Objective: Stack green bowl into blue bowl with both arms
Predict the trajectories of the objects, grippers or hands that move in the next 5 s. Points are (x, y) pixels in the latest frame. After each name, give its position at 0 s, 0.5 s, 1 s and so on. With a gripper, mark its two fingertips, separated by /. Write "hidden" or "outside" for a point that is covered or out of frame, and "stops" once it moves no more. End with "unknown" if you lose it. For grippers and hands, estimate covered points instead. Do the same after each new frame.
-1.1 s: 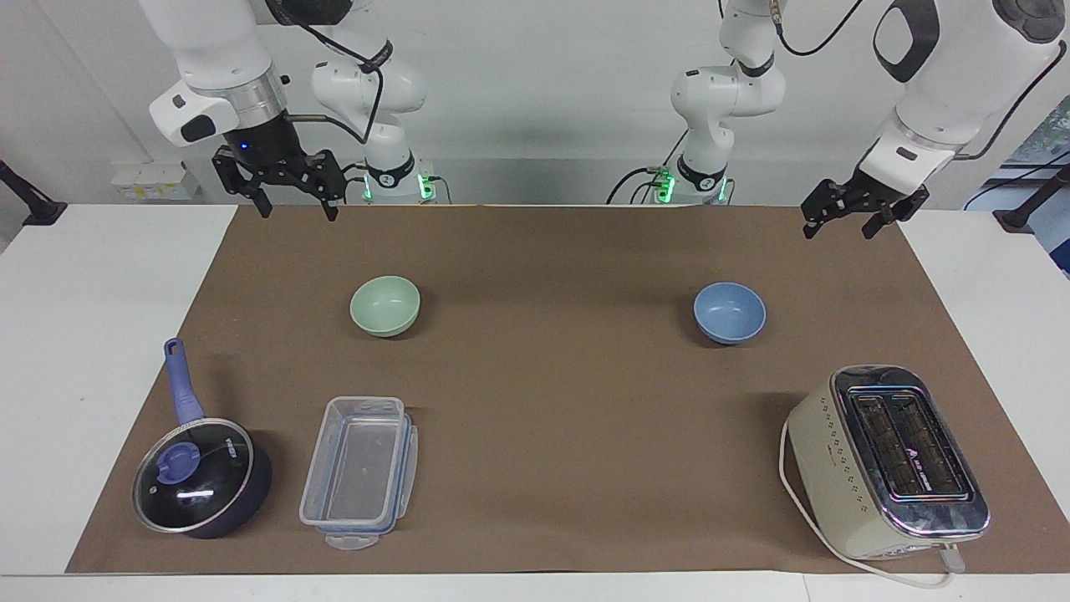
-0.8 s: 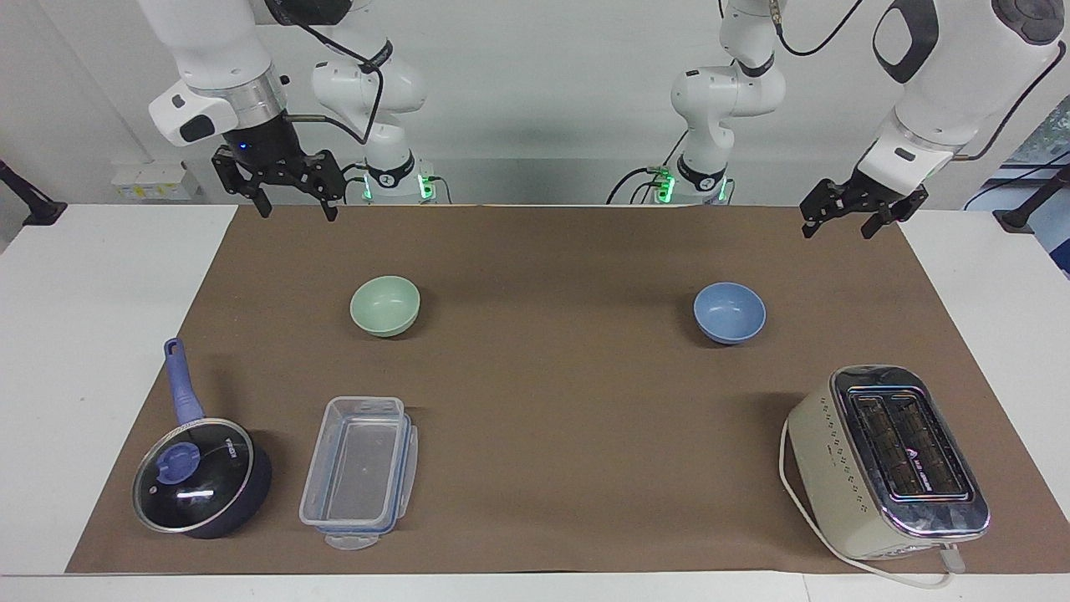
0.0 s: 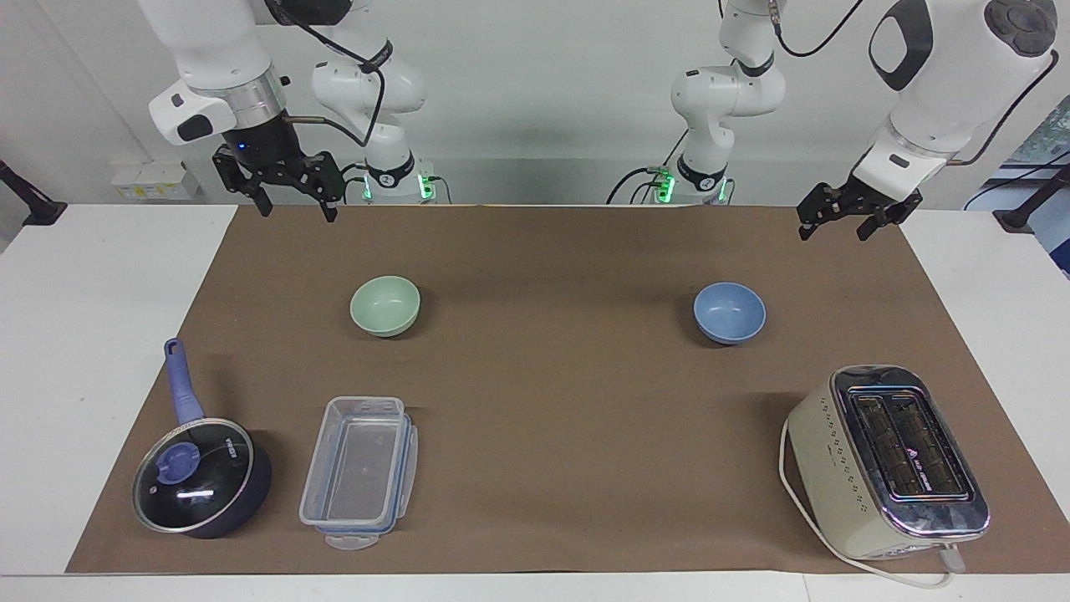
blue bowl: (729, 313) (729, 313) (729, 313) (729, 313) (728, 311) (727, 301) (711, 284) (634, 282) (586, 292) stops
robot's left gripper: (807, 235)/(861, 235) (794, 254)/(845, 253) (779, 277)/(828, 276) (757, 296)/(802, 295) (741, 308)/(766, 307) (761, 303)/(763, 303) (747, 286)/(748, 286) (662, 282)/(663, 282) (611, 293)/(613, 293) (601, 297)/(631, 295) (660, 316)/(704, 310)
robot's right gripper: (270, 211)/(330, 217) (269, 211)/(329, 217) (268, 211)/(328, 217) (265, 212)/(325, 218) (264, 212)/(324, 218) (261, 212)/(321, 219) (251, 213)/(310, 221) (251, 212)/(310, 220) (251, 212)/(310, 220) (253, 215)/(311, 223) (268, 249)/(322, 257)

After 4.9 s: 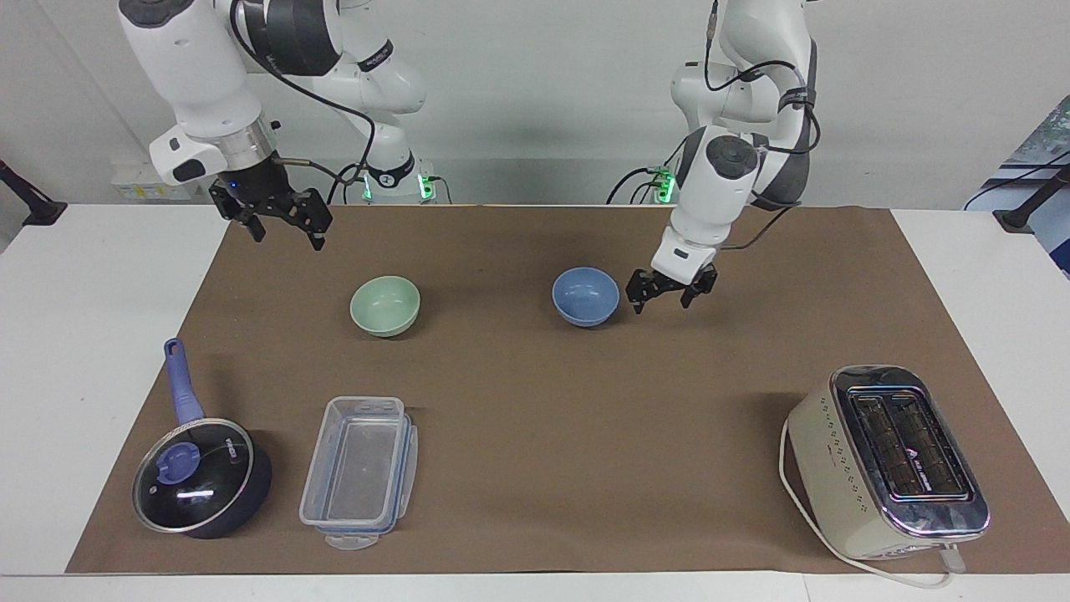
green bowl: (385, 306) (385, 306) (385, 306) (385, 306) (407, 303) (500, 275) (572, 267) (581, 279) (585, 289) stops
robot's left gripper: (640, 312)/(682, 306) (746, 304)/(794, 304) (798, 267)/(852, 267) stops
robot's right gripper: (262, 237)/(318, 245) (301, 282)/(348, 289) (328, 300)/(371, 306) (345, 310)/(368, 311) (374, 303)/(376, 303) (467, 279)/(470, 279) (544, 272)/(546, 272) (548, 282)/(550, 282) (550, 285)/(559, 284) (516, 277)/(560, 271) (405, 268)/(455, 263)

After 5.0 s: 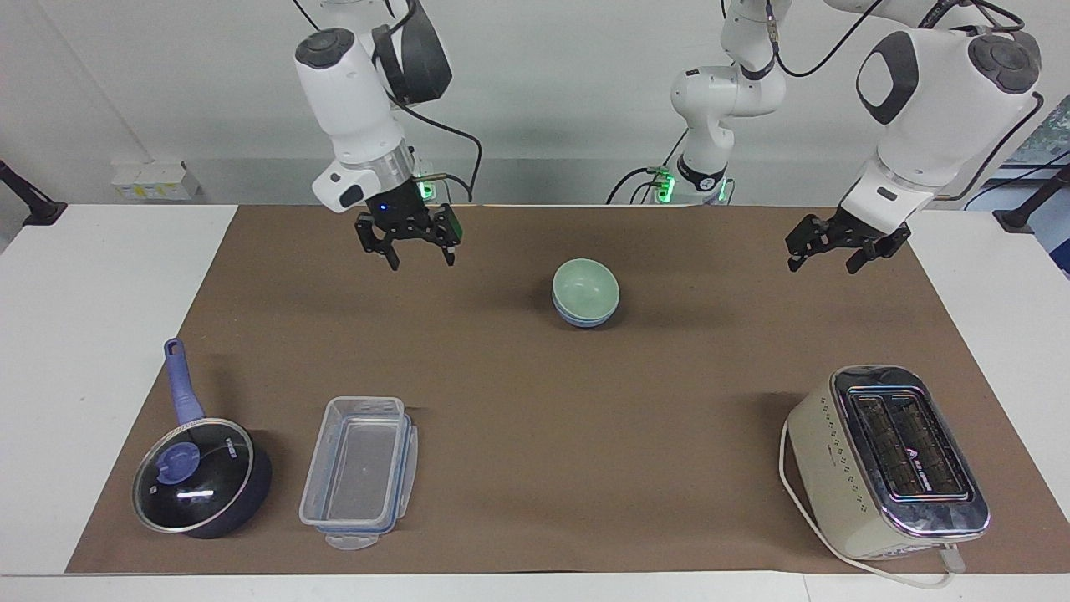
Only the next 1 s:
robot's right gripper: (399, 266)/(450, 262) (312, 207)/(371, 210) (288, 205)/(348, 212)

